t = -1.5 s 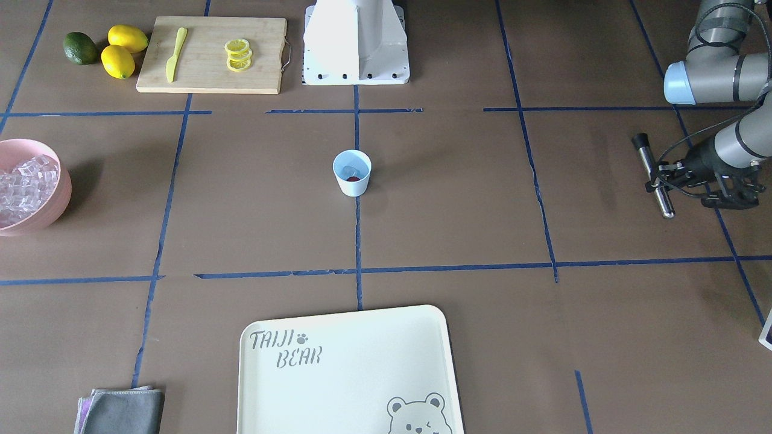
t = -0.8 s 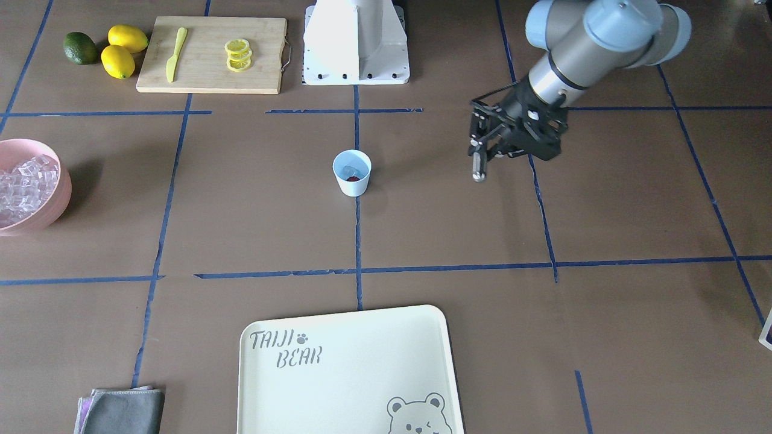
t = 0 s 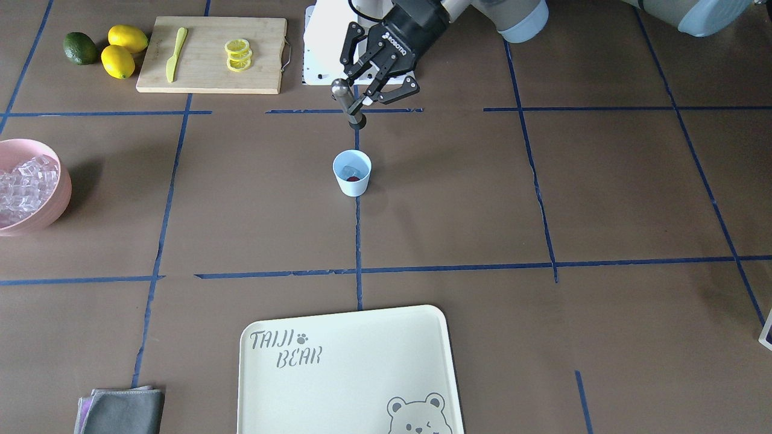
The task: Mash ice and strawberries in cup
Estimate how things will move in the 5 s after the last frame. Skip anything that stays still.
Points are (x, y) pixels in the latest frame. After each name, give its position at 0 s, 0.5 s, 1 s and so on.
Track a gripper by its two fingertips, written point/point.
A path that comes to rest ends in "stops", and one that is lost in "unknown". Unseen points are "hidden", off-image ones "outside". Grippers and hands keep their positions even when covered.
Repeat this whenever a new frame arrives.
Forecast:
steel muddler with black tip: (349, 105) (348, 115) (347, 126) (346, 134) (345, 134) (344, 135) (355, 138) (372, 142) (421, 166) (508, 209) (591, 204)
robot's left gripper: (349, 115)/(336, 103) (339, 108)/(326, 98) (345, 126)/(332, 118) (346, 136)/(333, 129) (346, 141)/(334, 133) (345, 140)/(334, 133) (338, 116)/(326, 108) (351, 123)/(338, 116) (415, 171)/(400, 166) (511, 219)/(496, 215) (608, 229)/(592, 226)

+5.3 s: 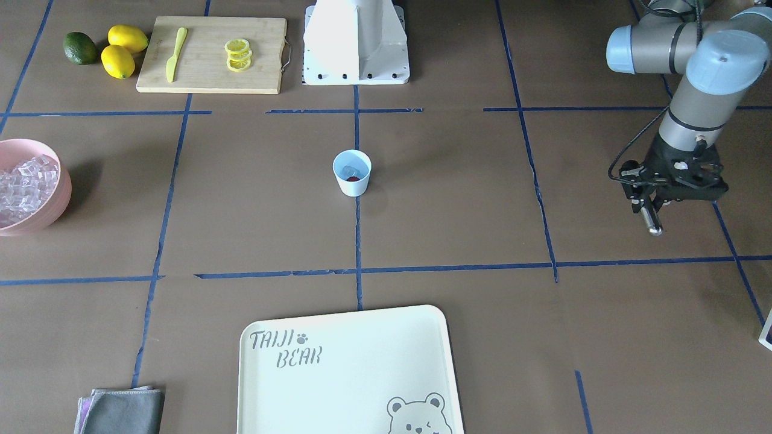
steel muddler with black tip: (643, 200) (672, 189) (693, 183) (695, 187) (690, 189) (685, 190) stops
robot's left gripper: (651, 212)/(635, 211) (685, 193)/(671, 195) (704, 195)/(690, 196) (703, 199)/(690, 201) (697, 203)/(683, 204) (692, 203)/(679, 204) (696, 201)/(675, 204) (709, 194)/(667, 198) (726, 154)/(683, 154) outside/(737, 132) outside/(761, 119)

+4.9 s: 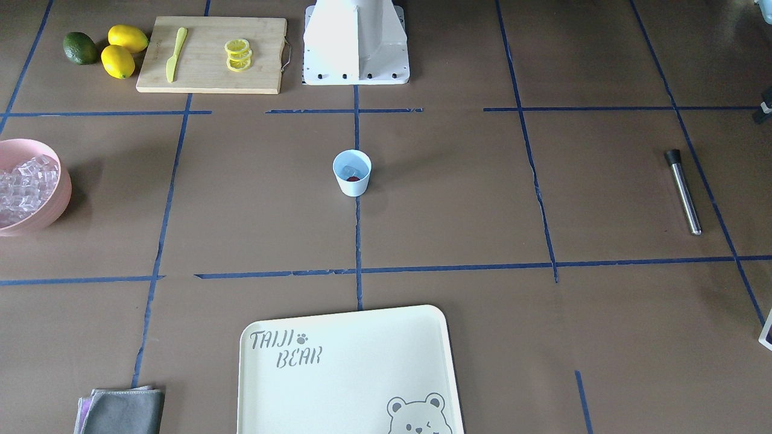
robot's left gripper: outside/(755, 121) outside outside outside outside outside outside outside outside stops

